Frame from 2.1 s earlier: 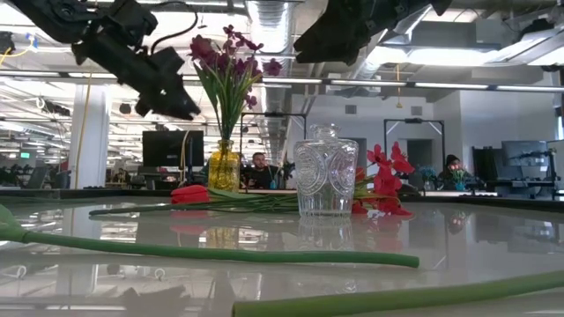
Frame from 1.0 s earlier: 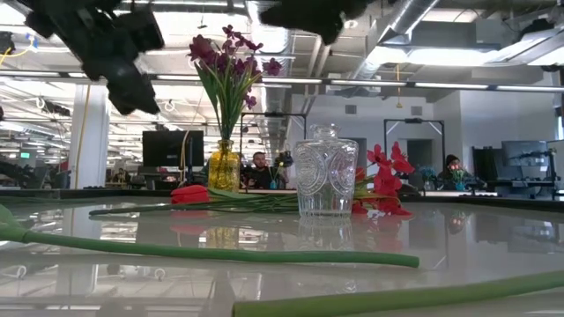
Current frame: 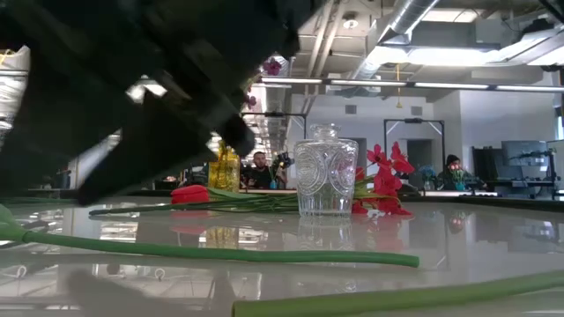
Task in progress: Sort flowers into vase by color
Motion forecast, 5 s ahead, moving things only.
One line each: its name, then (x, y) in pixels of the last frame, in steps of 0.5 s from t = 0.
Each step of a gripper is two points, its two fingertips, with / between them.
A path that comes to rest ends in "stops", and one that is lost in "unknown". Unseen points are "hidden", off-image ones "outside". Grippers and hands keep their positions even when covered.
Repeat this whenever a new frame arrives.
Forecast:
pink tulip with long green stem: (150, 248) (146, 247) (135, 127) hidden hidden hidden (270, 13) (262, 11) (254, 9) (246, 7) (254, 22)
robot's left gripper: (93, 52)/(54, 20) (98, 48)/(60, 18) (124, 29)/(93, 5) (159, 19)/(148, 4) (220, 4)/outside (274, 19)/(273, 3) (282, 33)/(283, 19) (278, 38)/(278, 38) (257, 47)/(257, 47) (257, 48)/(257, 48) (263, 65)/(263, 65)
robot's right gripper: (3, 157)/(89, 178) (52, 279)/(85, 272) (147, 106)/(148, 106) outside outside outside outside outside (253, 9)/(253, 12) (251, 12)/(251, 28) (251, 13)/(251, 28)

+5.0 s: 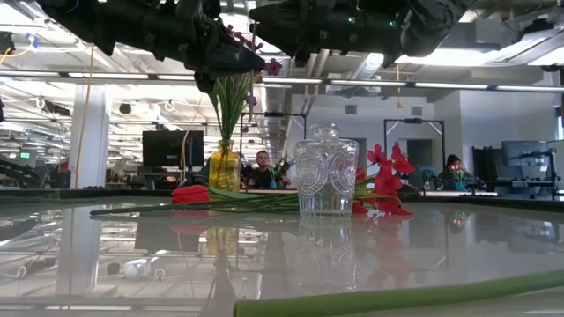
pink tulip with long green stem: (254, 22) (254, 25) (331, 26) (308, 40) (284, 53) (268, 65) (255, 75) (246, 72) (236, 66) (227, 60) (227, 61)
yellow glass vase: (224, 170) (224, 170) (224, 170) (224, 170) (224, 170) (213, 170) (194, 169) stops
purple flower bunch: (229, 82) (229, 82) (229, 82) (229, 82) (229, 82) (218, 83) (199, 84) (194, 84) stops
robot's left gripper: (263, 65)/(263, 65) (256, 80)/(257, 78) (205, 104)/(210, 105) (198, 127)/(203, 130) (203, 142)/(207, 142) (202, 143)/(206, 143) (201, 145)/(204, 145) (188, 150)/(193, 151) (188, 146)/(194, 147) (188, 144)/(193, 145) (194, 144)/(198, 144)
robot's right gripper: (251, 13)/(251, 28) (254, 24)/(254, 24) (326, 43)/(326, 43) (283, 70)/(283, 71) (259, 74)/(259, 74) (254, 76)/(255, 76) (241, 102)/(241, 102) (239, 94)/(239, 94) (228, 86)/(228, 86) (220, 81)/(221, 81) (220, 82)/(220, 82)

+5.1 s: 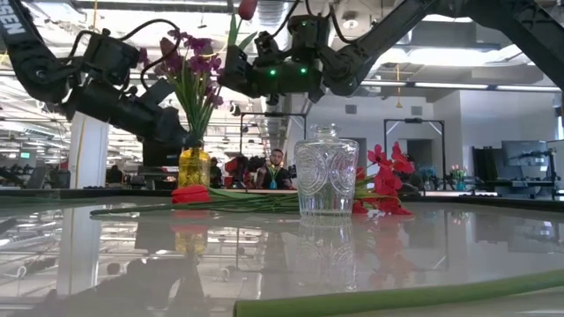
pink tulip with long green stem: (227, 62) (225, 61) (223, 67) (222, 74) (221, 85) (226, 95) (234, 105) stops
yellow glass vase: (194, 169) (194, 170) (198, 169) (202, 168) (208, 167) (215, 167) stops
purple flower bunch: (191, 84) (191, 83) (196, 81) (200, 79) (204, 78) (210, 79) stops
robot's left gripper: (196, 145)/(201, 145) (196, 148)/(201, 148) (183, 142)/(189, 143) (191, 145)/(195, 146) (191, 146)/(196, 146) (190, 149)/(195, 149) (190, 149)/(194, 149) (193, 147)/(198, 145) (200, 146)/(201, 143) (189, 128)/(185, 122) (212, 137)/(210, 136)
robot's right gripper: (220, 83)/(220, 83) (216, 82)/(216, 82) (216, 83)/(217, 83) (217, 95)/(217, 96) (218, 107)/(218, 107) (220, 112)/(222, 113) (223, 117)/(229, 121) (261, 108)/(270, 113) (302, 99)/(308, 110) (319, 95)/(327, 105) (347, 80)/(355, 91)

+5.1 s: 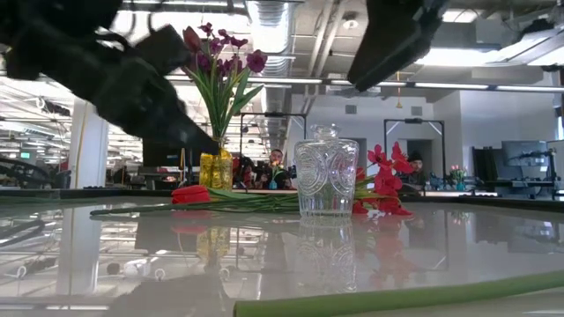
red flower bunch: (304, 195) (296, 195) (273, 198) (275, 198) (281, 131) (254, 43) (204, 15) (204, 21) (263, 2) (330, 37) (340, 42)
robot's left gripper: (220, 152)/(220, 152) (231, 204)/(232, 206) (235, 194)/(236, 196) (217, 216)/(217, 219) (241, 169)/(241, 169) (254, 20)/(254, 20) outside outside (257, 20)/(256, 14) (252, 51)/(251, 45) (251, 54)/(250, 49)
robot's right gripper: (352, 78)/(360, 88) (371, 100)/(379, 106) (372, 116)/(380, 119) (368, 115)/(376, 119) (365, 103)/(374, 109) (322, 45)/(330, 62) outside outside outside outside outside

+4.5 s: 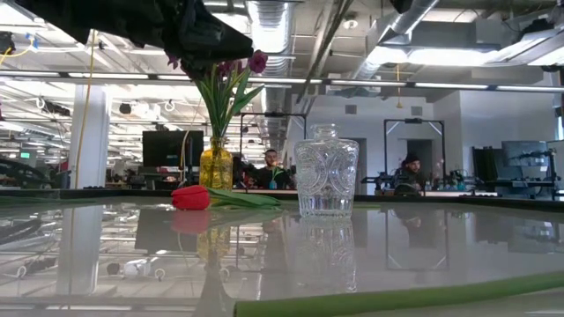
red flower bunch: (330, 37) (340, 42) (348, 43) (353, 45) (349, 55) (358, 55) stops
clear glass vase: (326, 174) (327, 174) (328, 174) (328, 174) (332, 174) (335, 174) (313, 174) stops
robot's left gripper: (252, 51)/(251, 45) (251, 54)/(250, 49) (251, 60)/(251, 55) (251, 59)/(251, 54) (249, 64)/(249, 59) (245, 75)/(243, 70) (232, 100)/(230, 96) (222, 112)/(221, 108) (100, 194)/(101, 191) (88, 125)/(76, 121) (14, 145)/outside
robot's right gripper: outside outside outside (356, 4)/(356, 6) (339, 45)/(339, 50) (376, 30)/(369, 60) (418, 50)/(404, 77) outside/(442, 4) outside outside outside

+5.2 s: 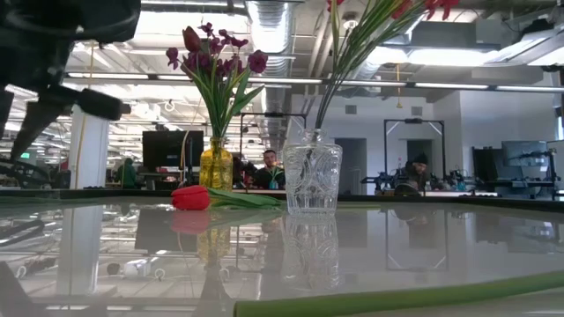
red flower bunch: (18, 203) (18, 203) (18, 203) (18, 203) (20, 171) hidden hidden hidden (304, 37) (305, 41) (312, 47)
robot's left gripper: (5, 158)/outside (4, 162)/outside (9, 174)/outside outside outside (85, 108)/(85, 108) outside outside (301, 12)/(301, 12) (302, 28)/(302, 28) (314, 79)/(314, 79)

